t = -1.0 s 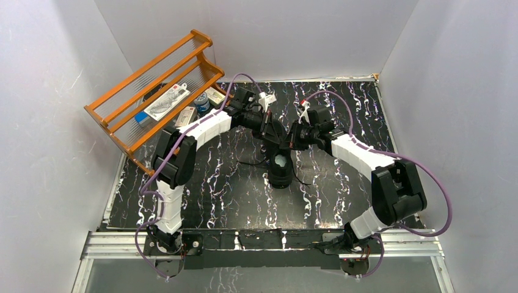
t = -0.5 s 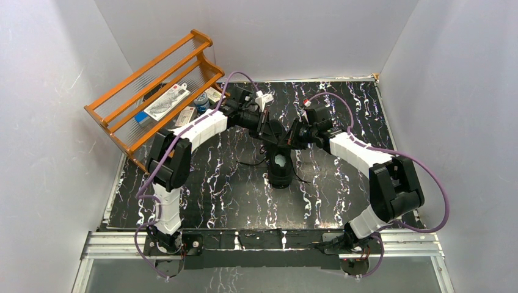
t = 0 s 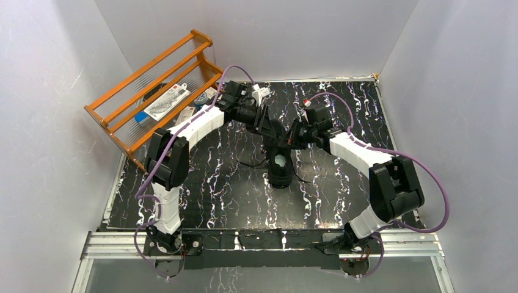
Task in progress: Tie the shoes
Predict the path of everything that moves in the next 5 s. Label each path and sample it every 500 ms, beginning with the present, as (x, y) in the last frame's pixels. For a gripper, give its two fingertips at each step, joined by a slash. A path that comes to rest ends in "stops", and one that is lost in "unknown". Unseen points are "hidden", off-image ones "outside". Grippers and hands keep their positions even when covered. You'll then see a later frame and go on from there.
robot's right gripper: (280, 144)/(280, 144) (280, 144)/(280, 144) (280, 144)/(280, 144) (279, 143)/(284, 144) (284, 123)/(289, 123) (281, 137)/(285, 132) (276, 154)/(279, 147) (279, 154)/(281, 148) (281, 149)/(281, 149) (278, 146)/(278, 146) (278, 147)/(278, 147)

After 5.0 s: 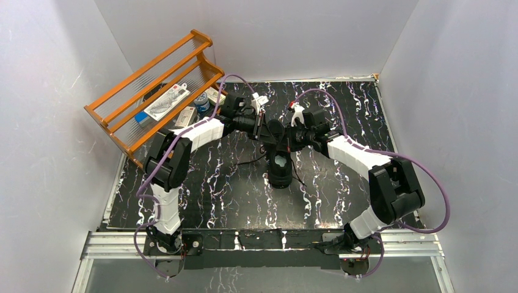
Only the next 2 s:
robot's right gripper: (278, 147)/(278, 147) (278, 146)/(278, 146) (278, 146)/(278, 146) (278, 145)/(279, 145) (291, 122)/(298, 122)

